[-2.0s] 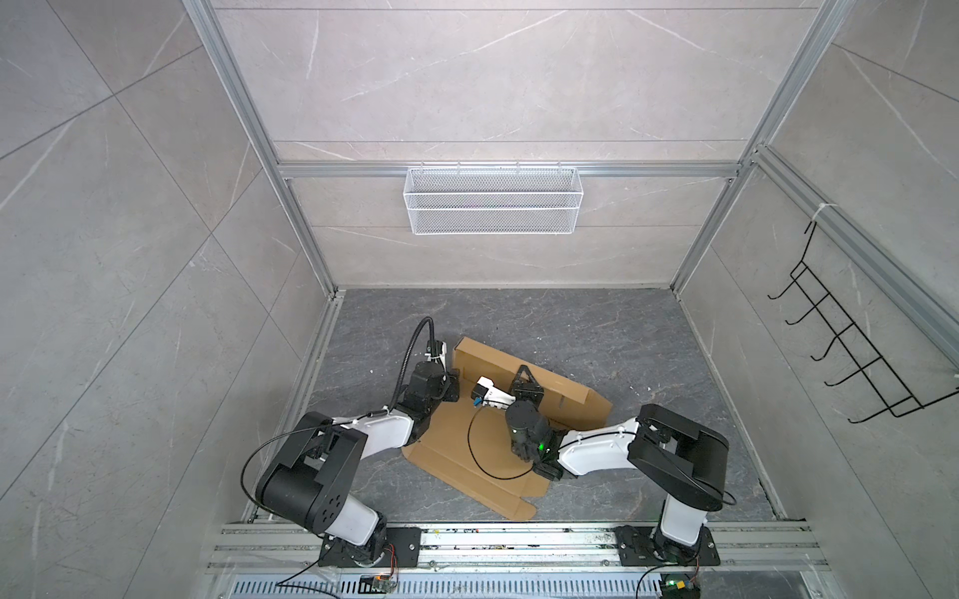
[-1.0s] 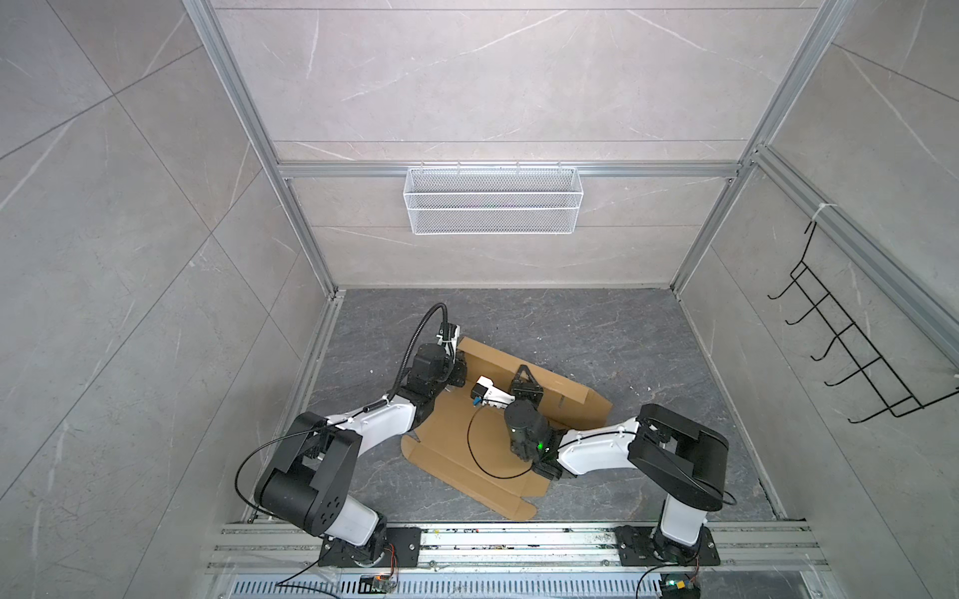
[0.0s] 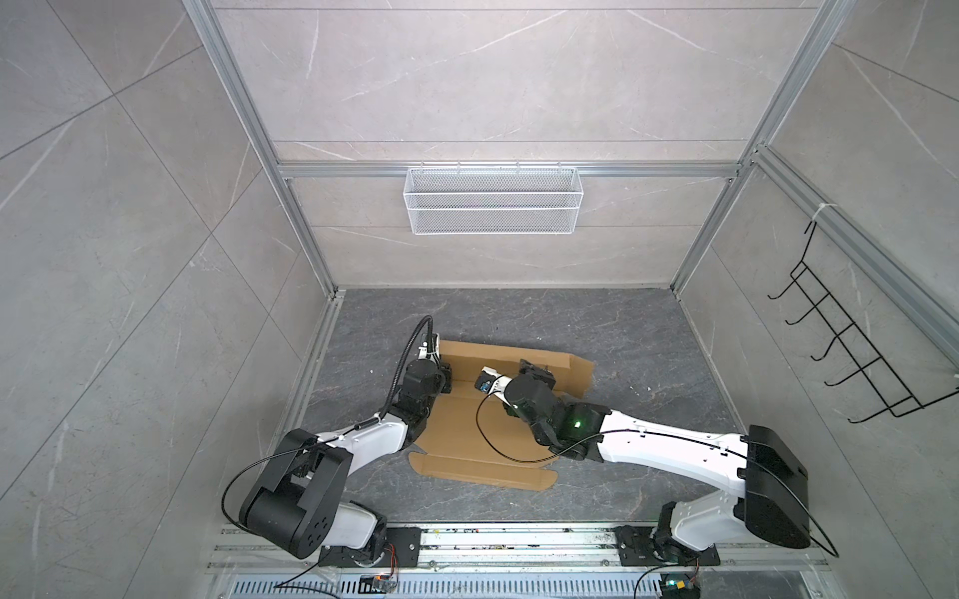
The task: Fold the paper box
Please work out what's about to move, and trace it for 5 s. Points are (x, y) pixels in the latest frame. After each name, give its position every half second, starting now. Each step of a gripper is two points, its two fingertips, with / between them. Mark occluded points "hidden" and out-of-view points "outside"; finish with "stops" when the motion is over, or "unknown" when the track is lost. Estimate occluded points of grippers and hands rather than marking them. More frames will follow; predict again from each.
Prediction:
right gripper: (521, 361)/(527, 362) (542, 359)/(545, 355) (548, 357)/(549, 350) (536, 356)/(538, 350) (533, 356)/(534, 350) (531, 355)/(533, 350) (535, 353)/(537, 349) (558, 355)/(559, 350) (568, 398)/(569, 394) (550, 408)/(551, 402) (543, 405)/(545, 399)

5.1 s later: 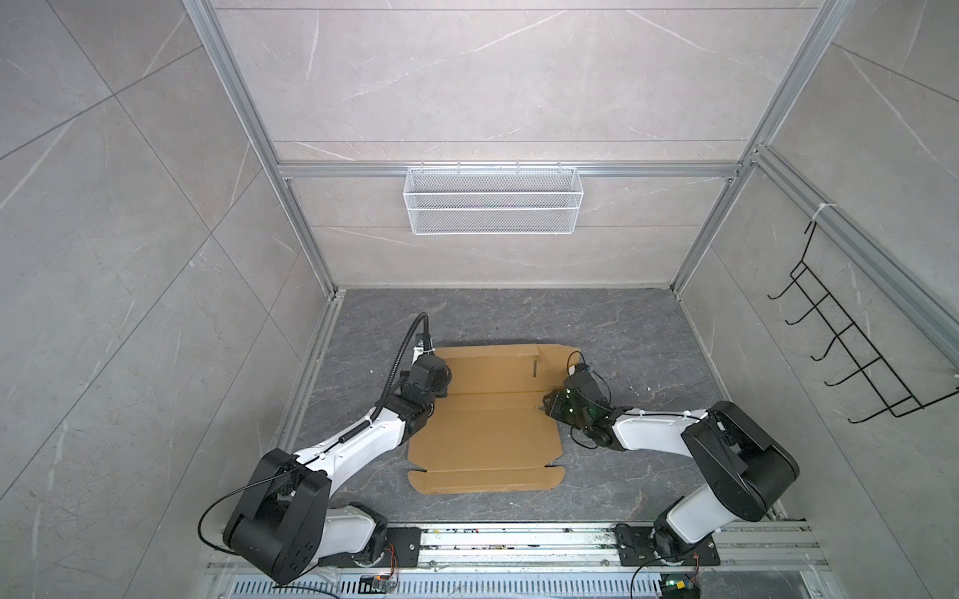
right gripper: (542, 404)/(544, 398) (539, 400)/(541, 394) (529, 396)/(530, 390) (521, 397)/(522, 391) (537, 395)/(538, 389) (576, 376)/(576, 370) (569, 364)/(569, 358) (562, 353)/(562, 349) (565, 361)/(565, 356) (570, 368)/(570, 362) (557, 379)/(557, 373)

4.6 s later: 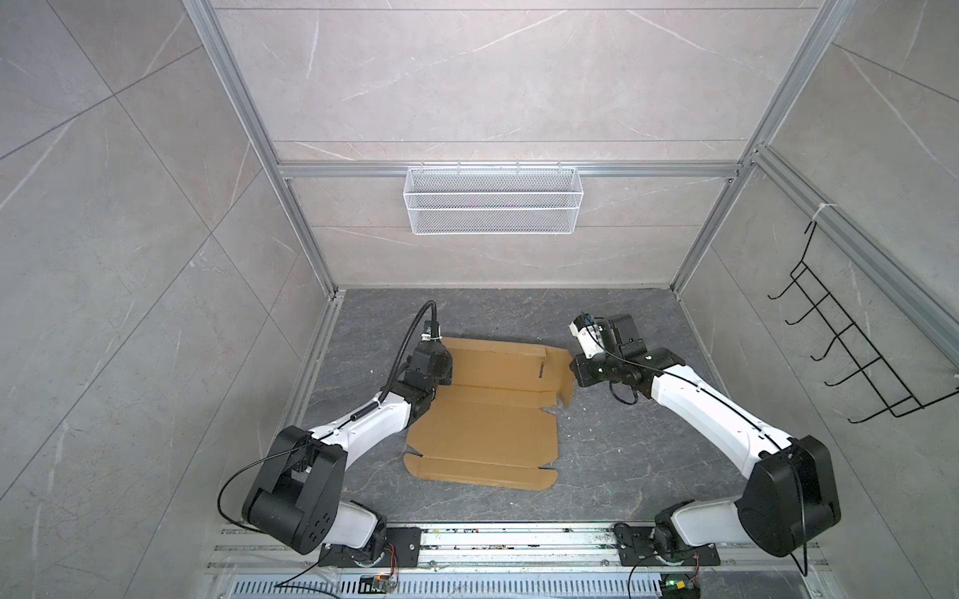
right gripper: (571, 370)/(571, 364) (551, 382)/(551, 376) (568, 359)/(566, 352) (564, 360)/(561, 353) (559, 365)/(556, 359) (562, 367)/(559, 361) (563, 370)/(560, 364) (555, 372)/(552, 366) (547, 385)/(545, 379) (535, 385)/(533, 380) (524, 378)/(523, 374)

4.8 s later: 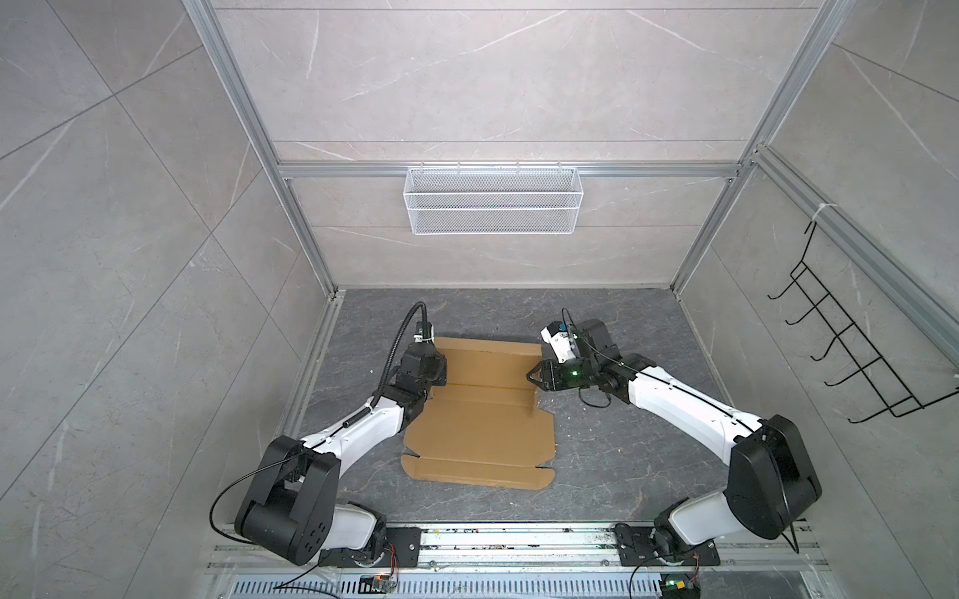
right gripper: (527, 379)/(526, 374) (521, 378)/(519, 374) (518, 377)/(517, 373) (529, 371)/(527, 367) (551, 350)/(550, 346) (578, 335)/(578, 331) (568, 352)/(568, 347) (554, 369)/(553, 364) (534, 377)/(533, 372) (526, 368)/(525, 362) (522, 365)/(523, 359)

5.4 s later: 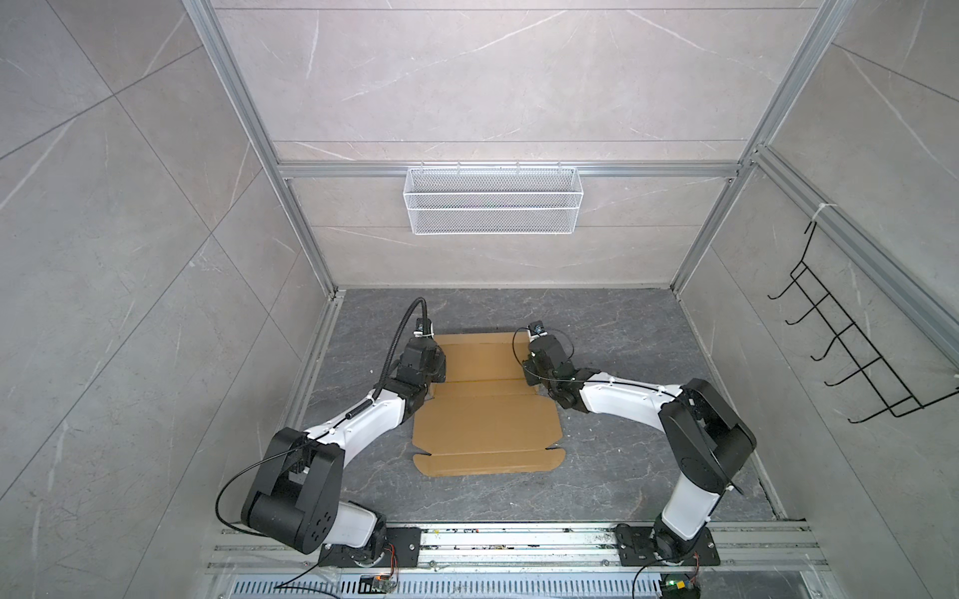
brown cardboard box: (489, 403) (490, 404) (487, 407) (489, 408) (492, 407) (491, 406) (492, 406) (491, 407) (482, 408) (472, 417) (467, 426)
right gripper: (523, 368)/(526, 362) (513, 357)/(518, 353) (521, 369)/(526, 364) (527, 373)/(531, 368) (527, 371)/(531, 366) (528, 370)/(532, 365) (530, 368)/(534, 364) (532, 363)/(536, 358) (536, 354)/(537, 348) (531, 341)/(531, 336) (517, 344)/(517, 340)

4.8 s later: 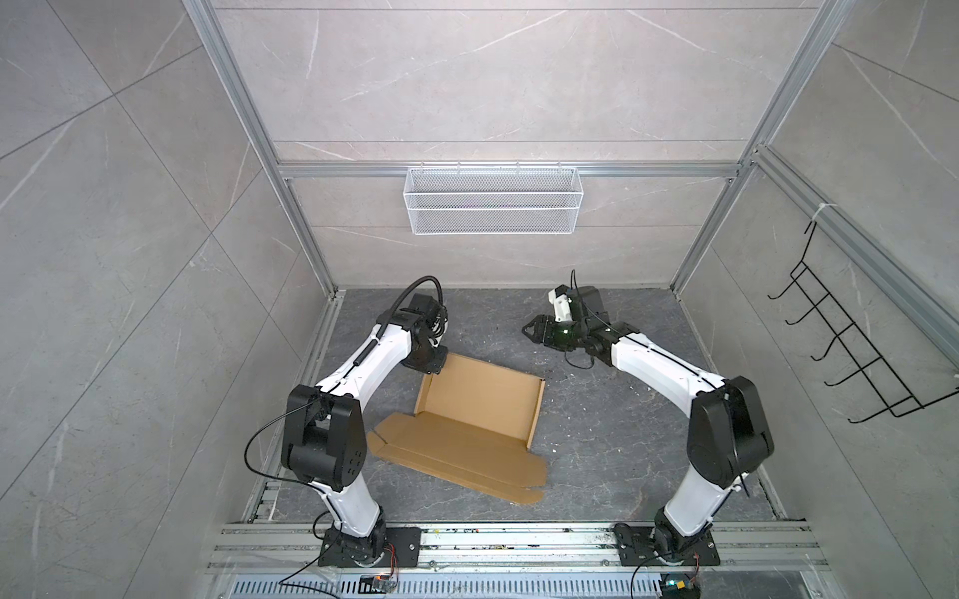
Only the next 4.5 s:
brown cardboard box: (466, 427) (469, 425) (472, 421) (478, 415) (489, 398) (496, 391) (487, 395) (475, 402) (483, 399) (485, 395)
left gripper: (430, 373)/(439, 374) (448, 358)/(457, 359) (451, 356)/(460, 358) (456, 355)/(465, 356) (458, 352)/(468, 355) (468, 336)/(478, 336) (455, 326)/(464, 326) (436, 325)/(445, 326) (432, 321)/(441, 321) (429, 319)/(437, 316)
right gripper: (523, 332)/(523, 328) (511, 358)/(511, 353) (524, 356)/(524, 352) (514, 362)/(512, 358) (514, 377)/(511, 373) (529, 385)/(526, 380) (533, 414)/(530, 409) (509, 413)/(506, 407) (490, 360)/(486, 354) (484, 350)/(479, 344)

